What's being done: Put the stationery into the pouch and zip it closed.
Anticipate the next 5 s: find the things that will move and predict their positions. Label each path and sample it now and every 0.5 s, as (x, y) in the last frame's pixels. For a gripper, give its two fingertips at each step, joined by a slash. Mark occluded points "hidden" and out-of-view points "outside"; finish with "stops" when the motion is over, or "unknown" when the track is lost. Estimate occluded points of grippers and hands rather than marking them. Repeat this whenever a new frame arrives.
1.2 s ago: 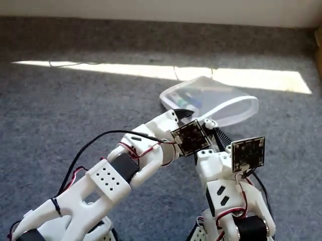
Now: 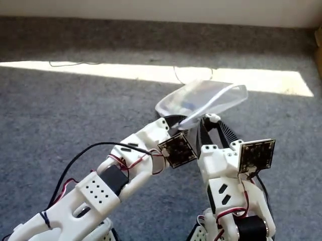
translucent zipper pouch: (200, 104) (198, 106) (196, 108) (193, 109) (190, 110) (188, 110) (159, 99) (124, 84) (109, 83) (114, 97) (122, 116)
left gripper: (187, 117)/(189, 124) (186, 118)/(188, 124) (185, 119)/(186, 125) (183, 119)/(184, 125) (178, 117)/(180, 123) (174, 115)/(175, 121) (149, 103)/(152, 108) (119, 87)/(123, 93) (110, 86)/(114, 91) (115, 99)/(120, 106) (113, 112)/(123, 119)
right gripper: (203, 117)/(212, 117) (217, 109)/(227, 110) (230, 101)/(241, 102) (241, 96)/(253, 97) (247, 96)/(259, 97) (253, 96)/(265, 97) (244, 102)/(259, 103) (230, 108)/(251, 109) (224, 111)/(247, 112) (224, 111)/(247, 112) (224, 114)/(241, 114)

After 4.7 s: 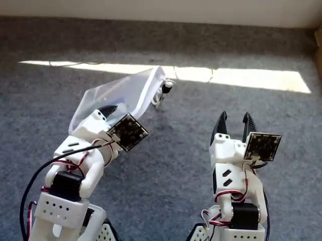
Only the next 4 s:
translucent zipper pouch: (118, 104) (125, 124) (129, 136) stops
left gripper: (118, 106)/(123, 113) (110, 115)/(123, 122) (104, 124)/(118, 129) (100, 132)/(105, 133) (93, 144)/(97, 144) (90, 149)/(94, 150) (91, 153)/(95, 154) (93, 164)/(97, 165) (93, 164)/(97, 165)
right gripper: (224, 111)/(247, 112) (223, 115)/(238, 116) (221, 125)/(230, 126) (216, 144)/(225, 144) (212, 159)/(219, 160) (210, 163)/(217, 164) stops

